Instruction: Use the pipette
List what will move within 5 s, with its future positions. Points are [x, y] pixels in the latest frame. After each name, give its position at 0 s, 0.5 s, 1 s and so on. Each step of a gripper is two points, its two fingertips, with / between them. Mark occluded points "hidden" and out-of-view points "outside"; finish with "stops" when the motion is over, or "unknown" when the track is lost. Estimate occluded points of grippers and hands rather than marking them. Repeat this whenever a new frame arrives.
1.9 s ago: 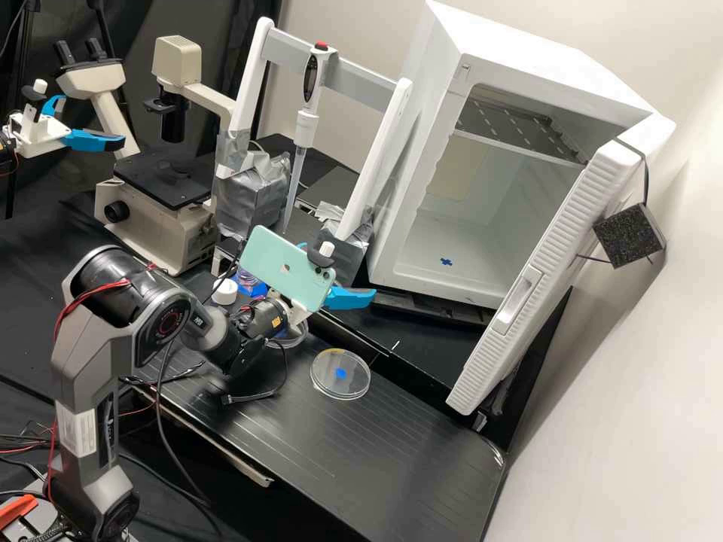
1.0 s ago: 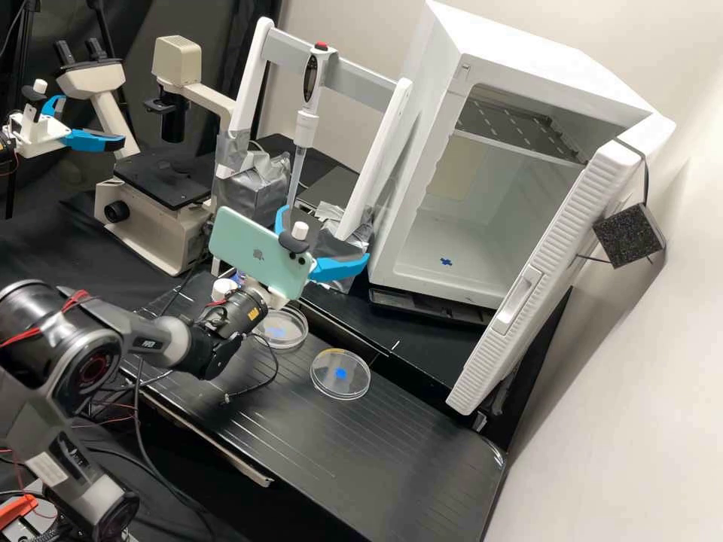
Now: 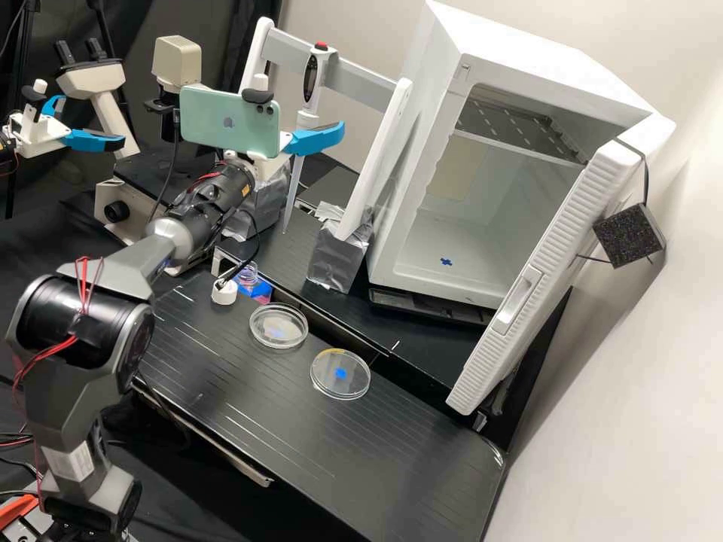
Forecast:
white pipette with red button: [304, 130] [304, 130] [304, 130] [304, 130] [305, 130] [305, 130] [305, 125] [307, 115] [301, 118] [286, 137] [273, 159]
robot's right gripper: [338, 129]/[256, 108] [333, 126]/[308, 119] [334, 126]/[309, 119] [331, 125]/[307, 119] [327, 124]/[302, 118] [326, 124]/[301, 118] [319, 120]/[294, 114] [325, 106]/[300, 98] [319, 112]/[293, 100] [307, 131]/[279, 118] [291, 156]/[264, 144]

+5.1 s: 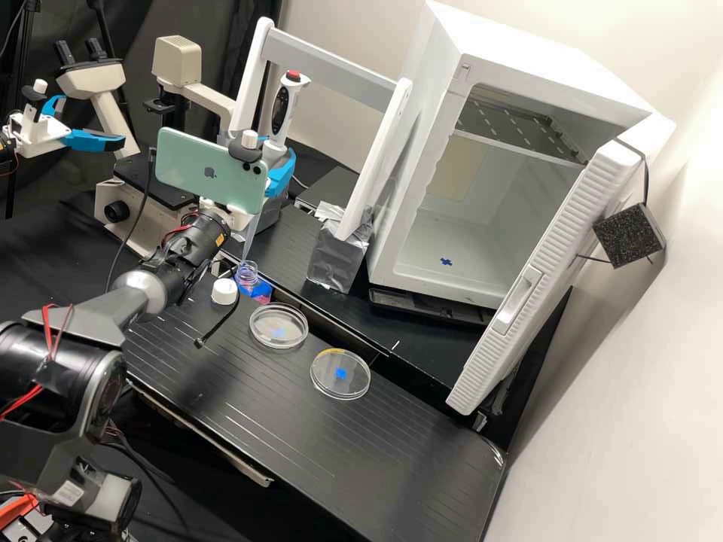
white pipette with red button: [271, 163] [270, 178] [259, 185] [253, 195] [253, 207] [254, 205] [261, 189] [272, 171] [277, 174] [299, 210] [300, 218]
robot's right gripper: [290, 156]/[263, 144] [289, 173]/[262, 162] [283, 181]/[256, 168] [268, 198]/[243, 187] [267, 210]/[242, 199] [269, 205]/[243, 194] [277, 188]/[251, 177] [290, 166]/[262, 153] [300, 171]/[269, 156] [332, 230]/[303, 208] [330, 233]/[301, 211]

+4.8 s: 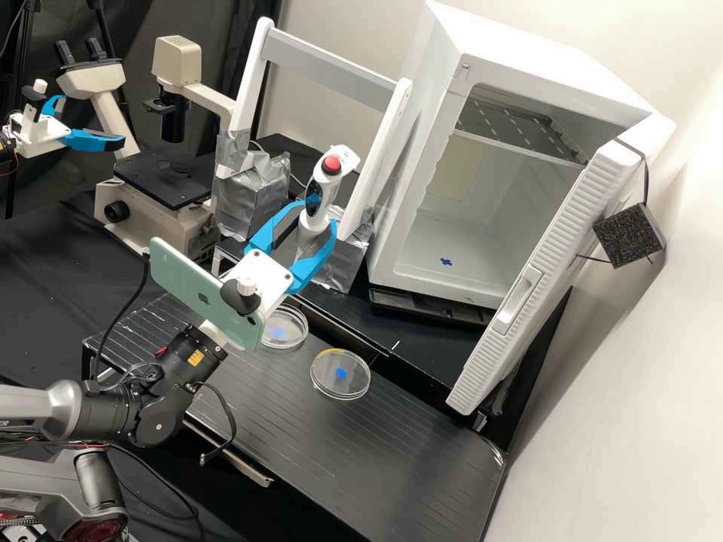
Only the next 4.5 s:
white pipette with red button: [312, 231] [283, 197] [255, 162] [260, 114] [304, 120] [305, 122] [301, 125] stops
robot's right gripper: [332, 234]/[303, 212] [330, 234]/[301, 212] [283, 175]/[250, 162] [286, 108]/[255, 101] [326, 113]/[299, 104] [333, 117]/[307, 107] [317, 122]/[291, 112] [336, 131]/[254, 100] [346, 135]/[266, 105] [339, 152]/[258, 119]

